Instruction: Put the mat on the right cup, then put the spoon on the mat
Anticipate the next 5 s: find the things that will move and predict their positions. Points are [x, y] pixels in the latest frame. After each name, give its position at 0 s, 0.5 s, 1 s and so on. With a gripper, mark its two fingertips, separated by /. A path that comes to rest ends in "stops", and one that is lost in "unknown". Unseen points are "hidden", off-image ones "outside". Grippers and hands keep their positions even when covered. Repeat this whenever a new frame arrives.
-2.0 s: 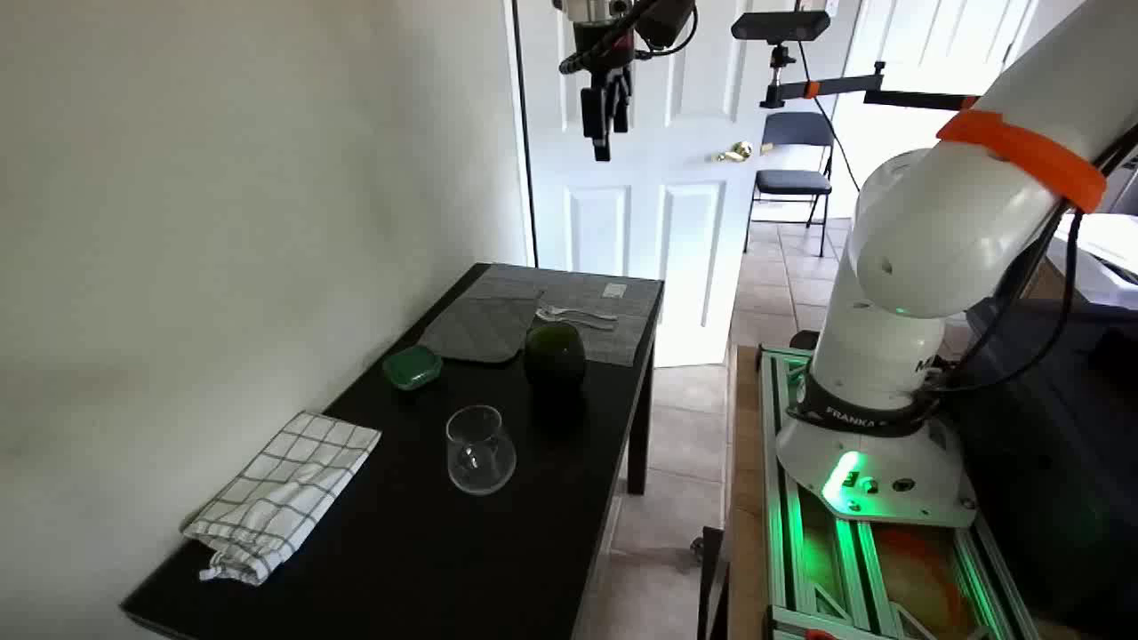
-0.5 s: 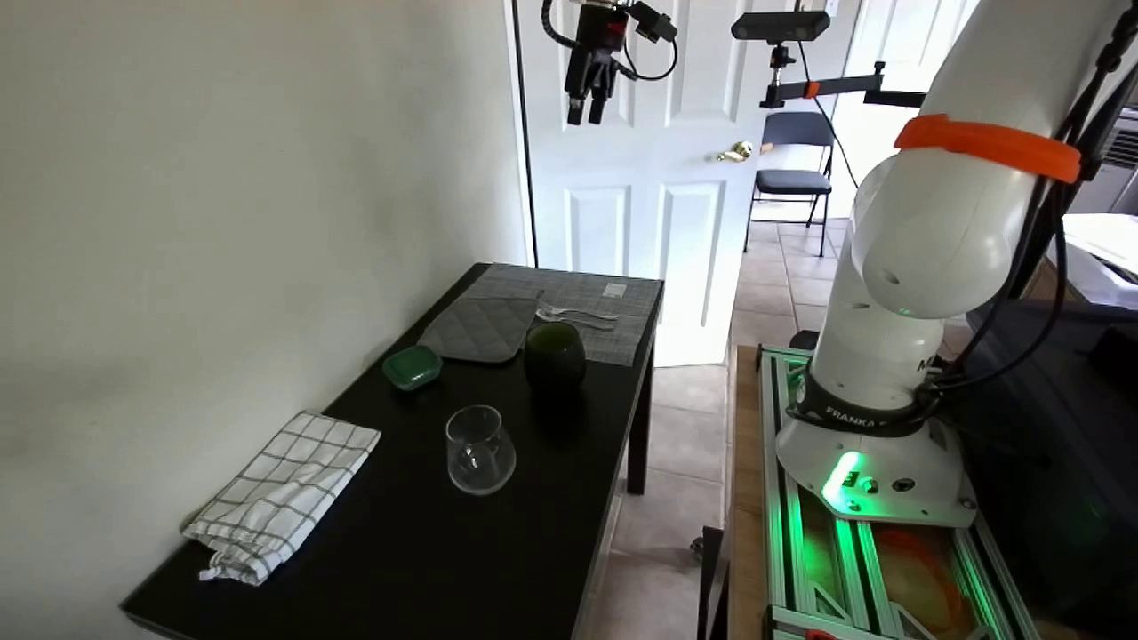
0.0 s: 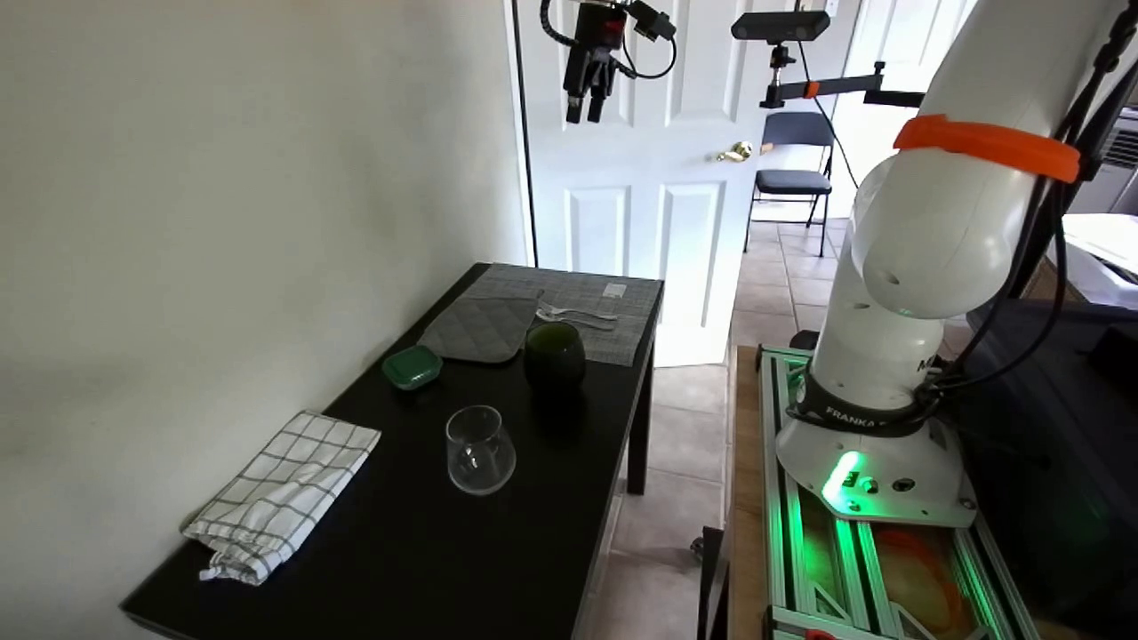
gripper: [593, 122]/[575, 124] [593, 121]/[575, 123] [593, 121]/[575, 123] [593, 123]/[575, 125] [547, 175]/[532, 173] [522, 227]/[508, 231] [529, 258]/[515, 266] [542, 280]/[527, 289] [542, 287]/[526, 296] [538, 286]/[522, 296] [530, 293]/[514, 304]

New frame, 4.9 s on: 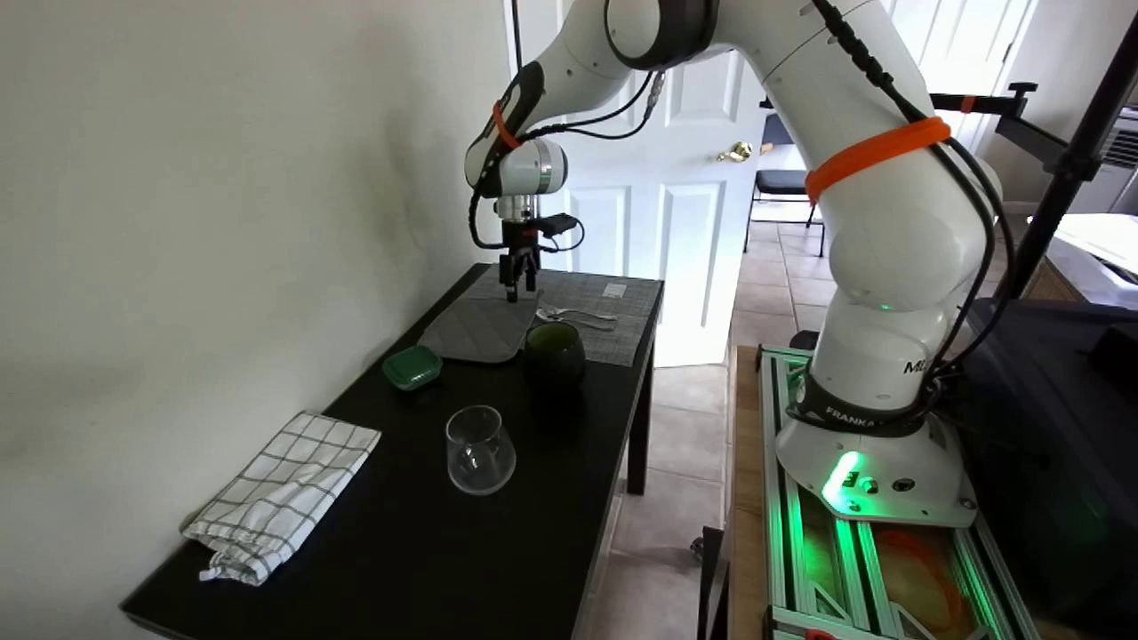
gray quilted mat: [480, 327] [480, 327] [478, 327] [462, 317] [452, 293] [458, 253] [468, 236] [502, 262] [560, 301] [577, 323] [564, 334]
gripper: [532, 291]/[516, 302] [528, 303]/[518, 310] [523, 301]/[521, 302] [514, 294]/[513, 295] [484, 251]/[483, 251] [481, 208]/[479, 208] [496, 179]/[495, 178] [531, 192]/[531, 190] [588, 237]/[589, 236] [610, 262]/[610, 262] [595, 280]/[595, 280]

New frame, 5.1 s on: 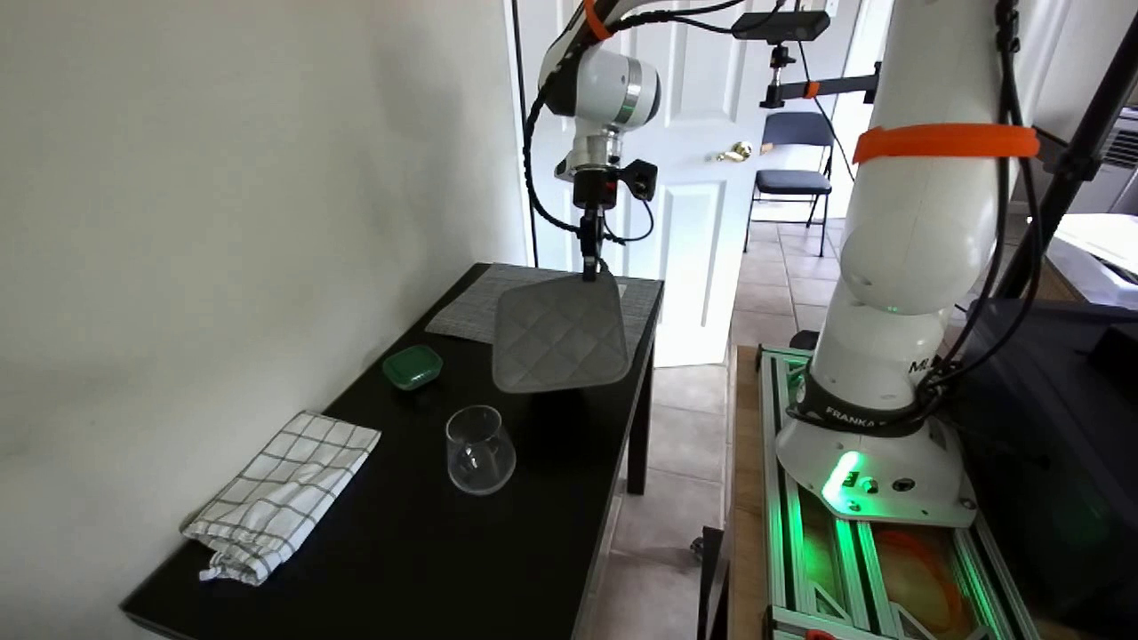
gray quilted mat: [560, 334] [542, 336] [539, 343] stops
gripper: [592, 281]/[592, 281] [580, 291]/[579, 290] [577, 298]/[577, 298] [584, 298]/[583, 298] [585, 285]/[580, 285] [591, 254]/[584, 266] [598, 247]/[591, 266] [595, 265]/[587, 287] [588, 285]/[575, 304] [575, 300]/[561, 314] [571, 305]/[556, 320]

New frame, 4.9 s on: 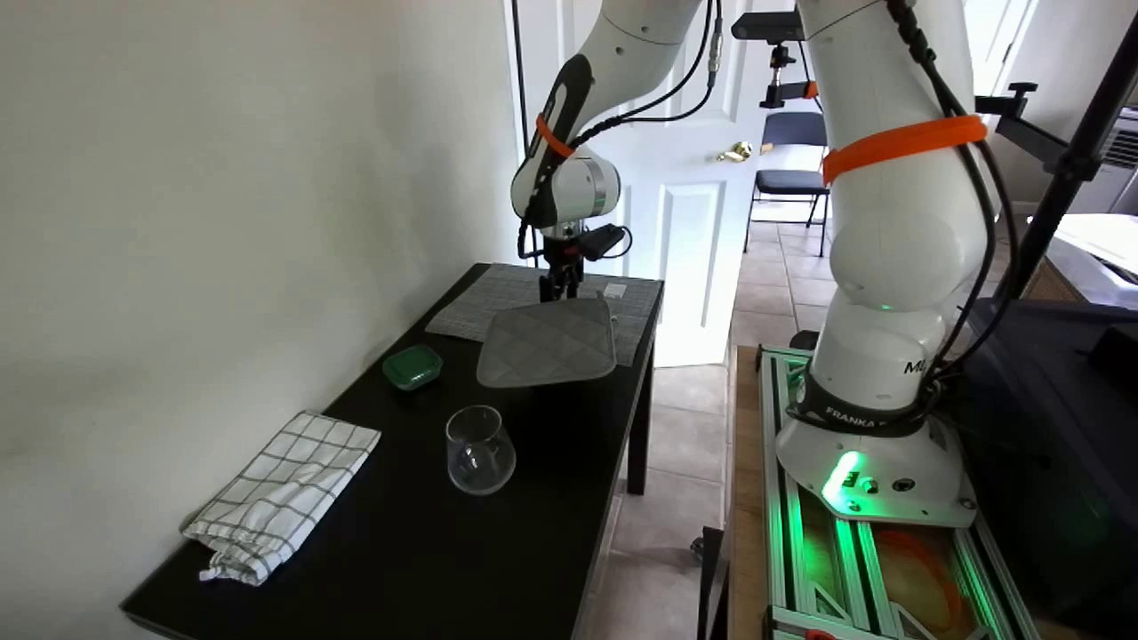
metal spoon: hidden hidden hidden hidden hidden [539, 258] [527, 250] [510, 247] [524, 291] [536, 310] [540, 316]
gripper: [571, 303]/[556, 319] [566, 309]/[553, 321] [563, 315]/[554, 324] [563, 320]/[557, 327] [559, 322]/[558, 323] [545, 288]/[543, 289] [521, 236]/[520, 237] [504, 250]/[503, 250] [521, 298]/[520, 298] [531, 314]/[530, 314] [539, 322]/[538, 323]

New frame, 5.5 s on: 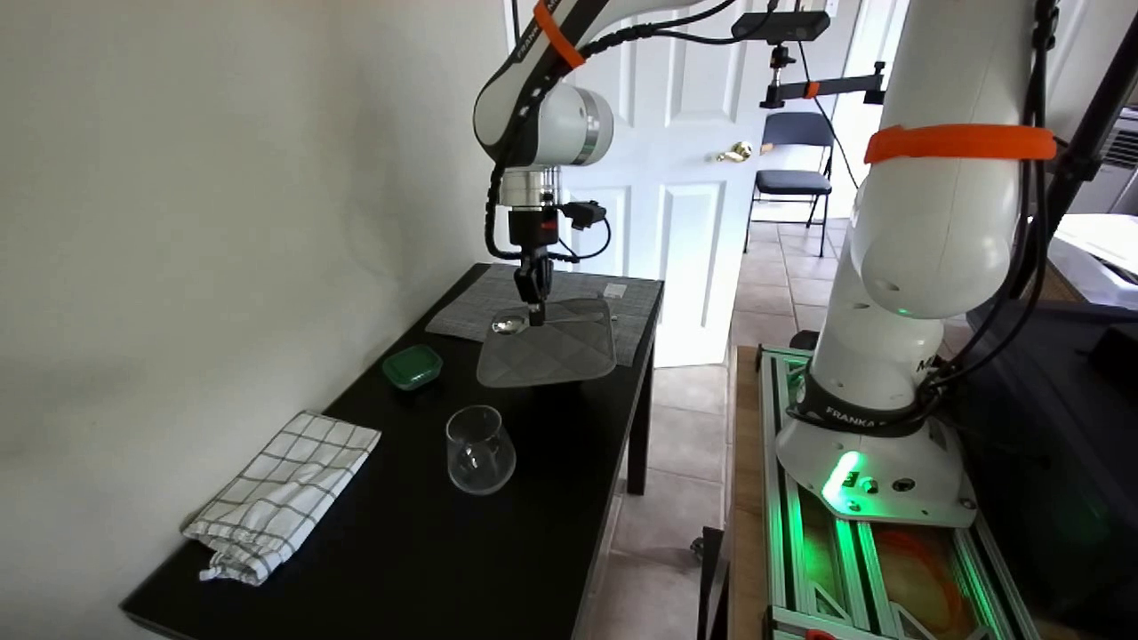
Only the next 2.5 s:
gripper: [539, 324]/[539, 325] [542, 321]/[536, 327] [545, 300]/[534, 315] [539, 243]/[531, 263] [528, 218]/[517, 239] [523, 211]/[512, 231]

